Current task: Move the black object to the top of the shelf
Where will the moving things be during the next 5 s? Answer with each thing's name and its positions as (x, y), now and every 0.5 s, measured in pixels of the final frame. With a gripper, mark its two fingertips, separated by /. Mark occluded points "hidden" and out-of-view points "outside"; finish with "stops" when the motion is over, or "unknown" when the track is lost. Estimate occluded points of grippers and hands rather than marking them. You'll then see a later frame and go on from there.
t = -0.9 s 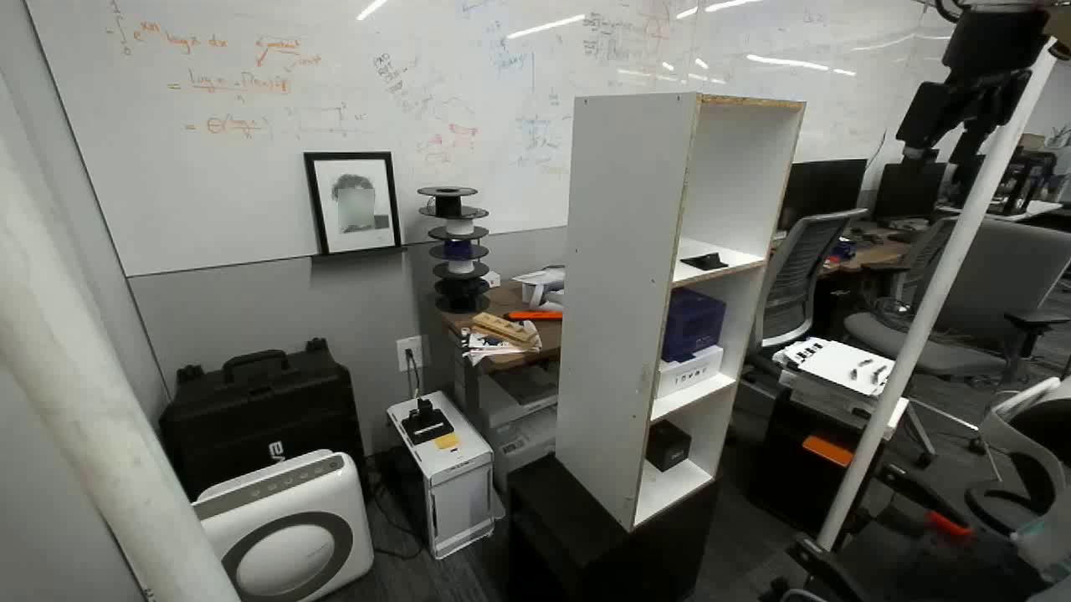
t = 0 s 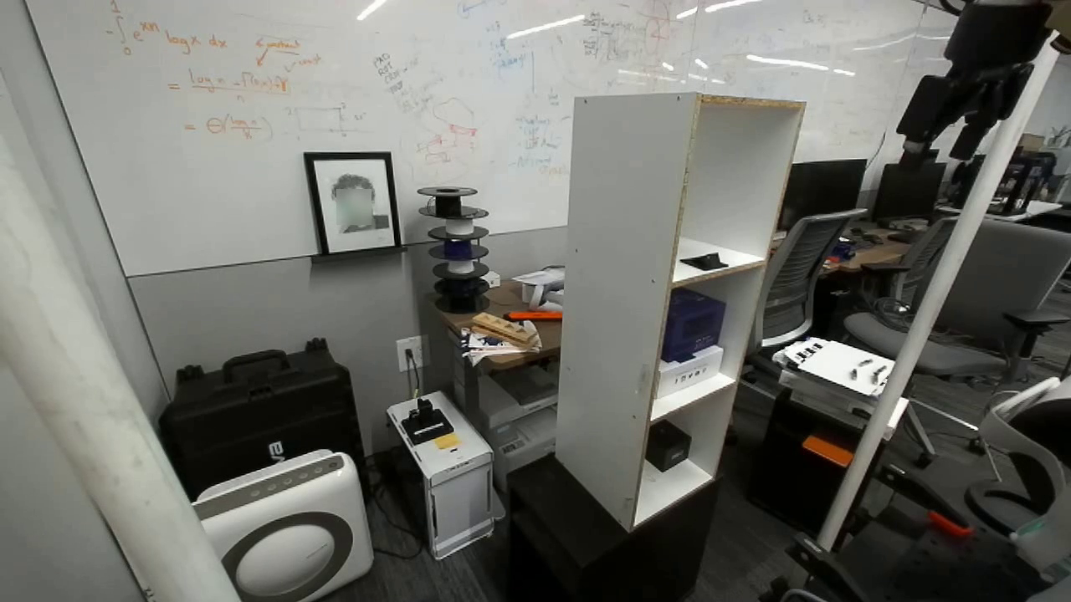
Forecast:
small black plastic piece: (705, 261) (705, 261) (705, 261) (705, 261) (705, 261) (705, 261) (705, 261) (705, 261) (702, 261) (717, 262) (745, 261)
gripper: (958, 157)/(909, 171) (958, 157)/(909, 171) (943, 157)/(895, 170) (825, 155)/(787, 163) (756, 224)/(731, 220) (754, 241)/(728, 239) (743, 242)/(713, 241) (727, 249)/(694, 249) (716, 263)/(691, 263) (715, 263)/(703, 263) (758, 265)/(747, 268)

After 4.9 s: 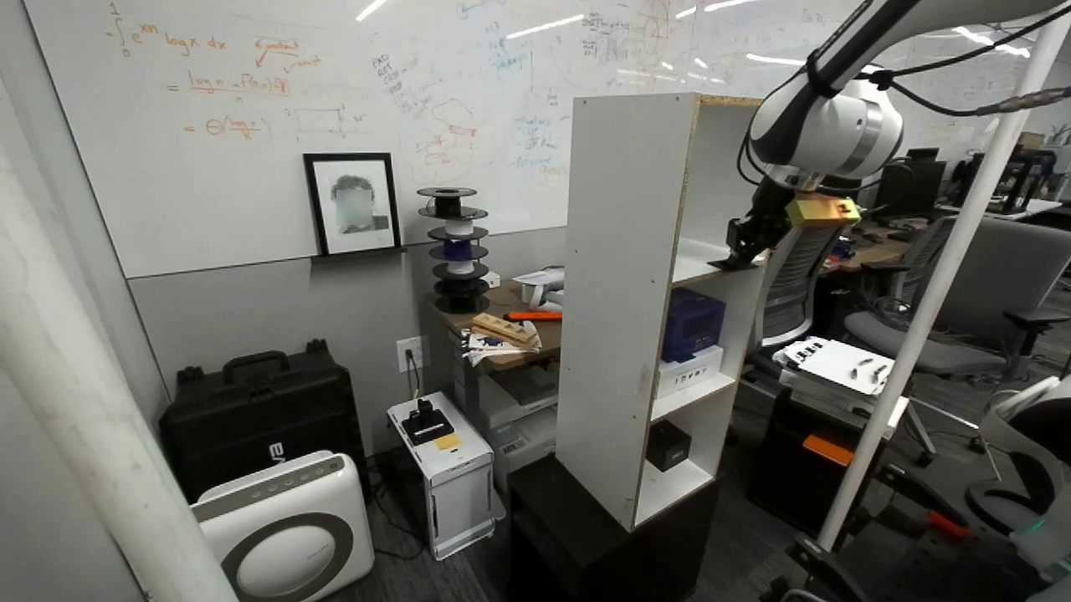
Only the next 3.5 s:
small black plastic piece: (731, 263) (777, 240) (805, 141) (832, 35) (823, 12) (762, 64) (729, 90) (726, 90)
gripper: (742, 265)/(731, 266) (789, 251)/(778, 254) (811, 166)/(798, 169) (845, 37)/(830, 34) (833, 20)/(819, 13) (764, 69)/(751, 64) (753, 84)/(725, 77) (785, 76)/(746, 63)

